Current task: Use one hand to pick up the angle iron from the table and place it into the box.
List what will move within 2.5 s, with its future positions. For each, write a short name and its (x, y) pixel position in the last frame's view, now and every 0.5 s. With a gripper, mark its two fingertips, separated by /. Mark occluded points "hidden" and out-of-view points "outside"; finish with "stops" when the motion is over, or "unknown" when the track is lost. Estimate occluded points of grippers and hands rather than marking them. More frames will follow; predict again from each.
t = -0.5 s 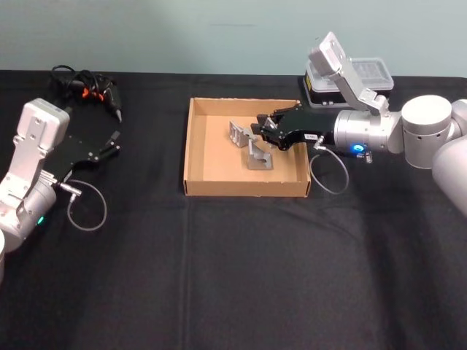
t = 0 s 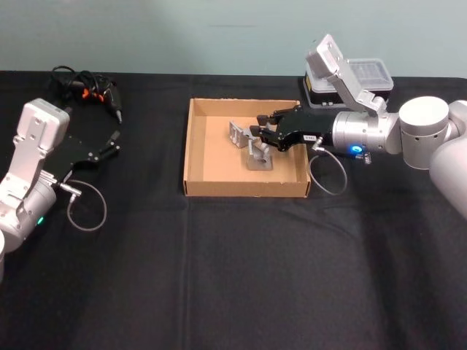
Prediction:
silver angle iron bracket: (267, 139) (269, 144) (271, 148) stops
robot's right gripper: (254, 131)/(259, 123) (248, 137)/(262, 117) (250, 130)/(271, 100) (264, 153)/(291, 119) (278, 161)/(309, 133) (277, 161)/(308, 132)

